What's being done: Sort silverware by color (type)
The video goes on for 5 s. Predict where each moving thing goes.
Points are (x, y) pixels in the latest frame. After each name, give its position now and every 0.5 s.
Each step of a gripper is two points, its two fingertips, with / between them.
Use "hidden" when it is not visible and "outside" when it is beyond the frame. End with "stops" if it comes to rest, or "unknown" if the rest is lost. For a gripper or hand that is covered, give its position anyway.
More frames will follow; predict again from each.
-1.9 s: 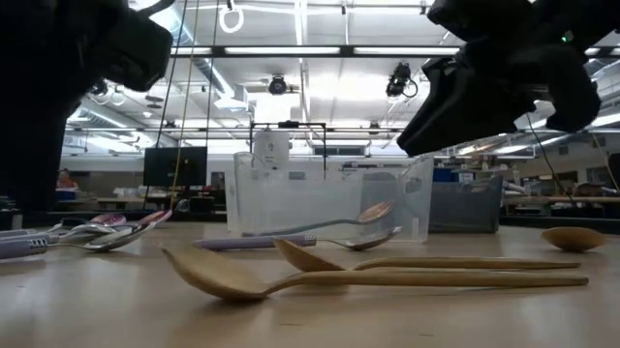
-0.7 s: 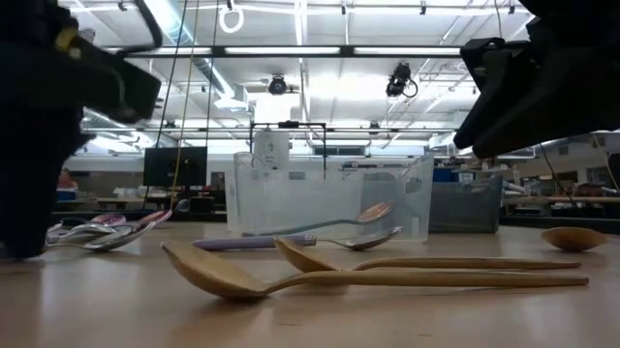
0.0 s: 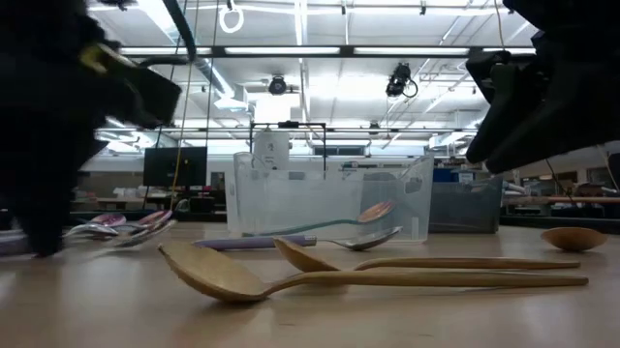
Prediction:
silver spoon with purple handle: (76, 239) (164, 194) (252, 149) (294, 136) (294, 162) (288, 188) hidden hidden hidden hidden hidden
robot's left gripper: (56, 244)/(59, 246) (174, 126)/(177, 126) (266, 132)/(268, 134) (299, 139)/(302, 139) (291, 173)/(293, 173) (281, 194)/(283, 194) (275, 199)/(282, 200) (288, 156)/(294, 155) (298, 111)/(299, 105) (285, 124)/(284, 111) (294, 191)/(293, 187)
robot's right gripper: (490, 170)/(472, 162) (501, 179)/(483, 172) (498, 186)/(482, 176) (464, 184)/(455, 176) (448, 161)/(441, 156) (438, 157)/(431, 154) (437, 157)/(429, 153) (431, 158)/(425, 154) (430, 159)/(424, 156) (426, 162)/(420, 157) (433, 157)/(425, 152)

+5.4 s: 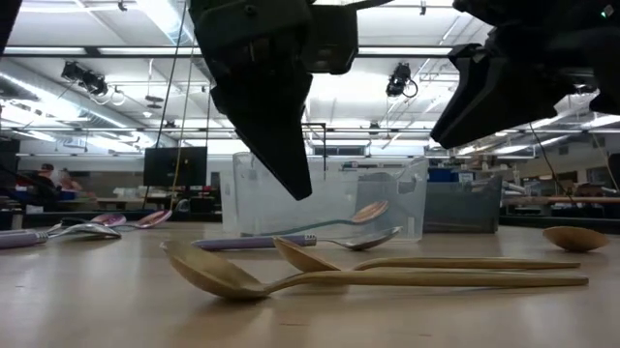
silver spoon with purple handle: (297, 240) (297, 240) (297, 240) (297, 241) (295, 242) (291, 217) (288, 189) (287, 170) (287, 154) hidden hidden
robot's left gripper: (304, 194)/(307, 192) (304, 211)/(306, 214) (299, 222)/(301, 230) (291, 245)/(292, 255) (285, 255)/(284, 259) (272, 226)/(271, 229) (305, 122)/(306, 121) (309, 120)/(311, 121) (285, 164)/(287, 166) (278, 200)/(280, 201) (280, 204)/(283, 206)
robot's right gripper: (444, 145)/(436, 140) (443, 144)/(436, 139) (447, 143)/(440, 139) (446, 141)/(439, 137) (447, 140)/(441, 136) (453, 147)/(446, 143) (467, 150)/(463, 146) (456, 141)/(453, 136) stops

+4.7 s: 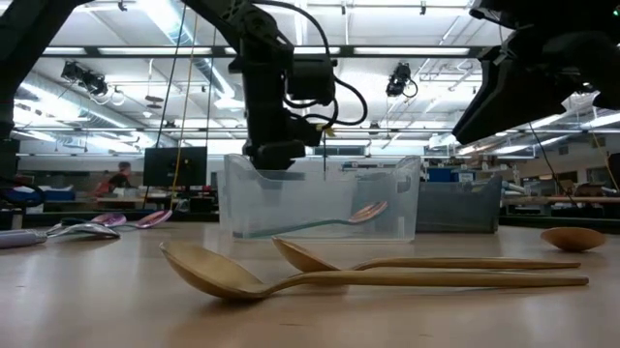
silver spoon with purple handle: (50, 236) (50, 236) (50, 236) (50, 236) (50, 236) (50, 236) (50, 236) (50, 236) (50, 236) (59, 233) (88, 217)
robot's left gripper: (275, 205)/(276, 206) (280, 204)/(284, 206) (278, 148)/(284, 148) (229, 134)/(233, 136) (177, 156)/(180, 160) (122, 149)/(130, 149) (50, 169)/(66, 170) (27, 208)/(44, 214) (20, 232)/(37, 240) (21, 256)/(27, 259) (79, 206)/(85, 206)
robot's right gripper: (461, 141)/(457, 138) (459, 139)/(455, 136) (459, 139)/(455, 136) (460, 140)/(455, 137) (457, 137)/(452, 133) (461, 138)/(454, 133) (485, 150)/(472, 146) (526, 170)/(507, 166) (549, 164)/(526, 161) (553, 160)/(529, 156) (554, 160)/(530, 156)

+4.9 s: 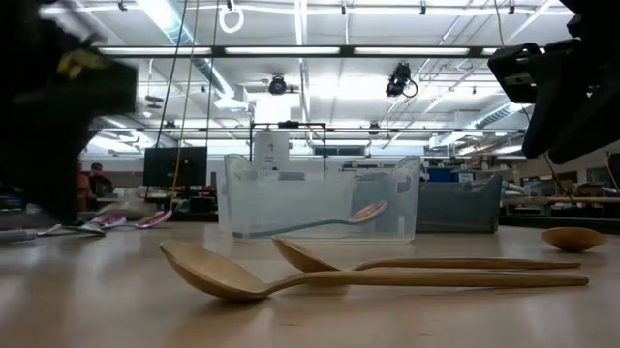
silver spoon with purple handle: (70, 217) (163, 217) (190, 231) (201, 237) (192, 238) (147, 236) (122, 227) (131, 210) (178, 156) (237, 124) (269, 127)
robot's left gripper: (62, 218)/(68, 219) (155, 173)/(156, 173) (187, 182)/(197, 180) (169, 219)/(190, 218) (186, 240)/(209, 239) (155, 252)/(159, 253) (164, 224)/(164, 224) (176, 206)/(176, 206) (204, 146)/(204, 146) (268, 115)/(269, 115) (286, 111)/(286, 111)
robot's right gripper: (554, 160)/(530, 156) (553, 157)/(529, 154) (585, 153)/(556, 151) (597, 150)/(567, 148) (598, 154)/(568, 151) (596, 154)/(566, 151) (595, 154)/(565, 151) (592, 153)/(563, 150) stops

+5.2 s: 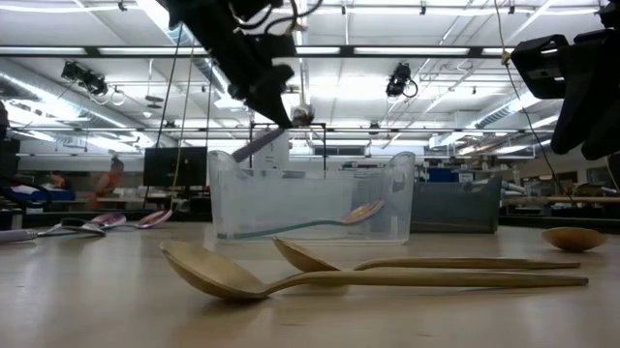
silver spoon with purple handle: (272, 134) (281, 163) hidden hidden hidden hidden hidden hidden hidden hidden hidden
gold spoon: (575, 237) (575, 237) (575, 237) (575, 237) (575, 237) (575, 237) (575, 237) (577, 237) (581, 238) (542, 219) (474, 161)
robot's left gripper: (290, 127)/(290, 127) (295, 159)/(295, 159) (292, 197)/(293, 197) (299, 178)/(303, 178) (339, 128)/(342, 126) (340, 100)/(343, 97) (328, 53)/(330, 49) (323, 35)/(324, 30) (331, 23)/(333, 18) stops
robot's right gripper: (588, 156)/(560, 152) (590, 157)/(562, 154) (592, 158)/(564, 155) (591, 159)/(563, 156) (597, 184)/(573, 177) (606, 197)/(576, 191) (599, 225)/(554, 216) (591, 240)/(557, 235) (591, 253)/(577, 251) (559, 234)/(559, 234) (467, 159)/(467, 159)

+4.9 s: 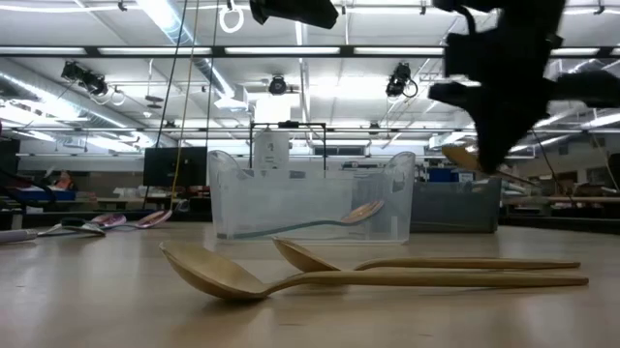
gold spoon: (486, 167) (422, 136) hidden hidden hidden hidden hidden hidden hidden hidden hidden
robot's left gripper: (333, 22)/(335, 16) (323, 33)/(325, 27) (320, 32)/(321, 26) (320, 32)/(322, 26) (320, 33)/(322, 27) (294, 53)/(296, 47) (294, 59)/(298, 53) (265, 93)/(272, 88) (257, 96)/(264, 89) (265, 88)/(272, 80) (266, 86)/(273, 78)
robot's right gripper: (488, 174)/(488, 174) (413, 134)/(413, 134) (401, 178)/(401, 178) (409, 198)/(409, 198) (409, 181)/(409, 181) (407, 109)/(407, 113) (434, 91)/(429, 98) (458, 97)/(448, 105) (510, 138)/(489, 146) (527, 202)/(488, 204) (507, 278)/(457, 261)

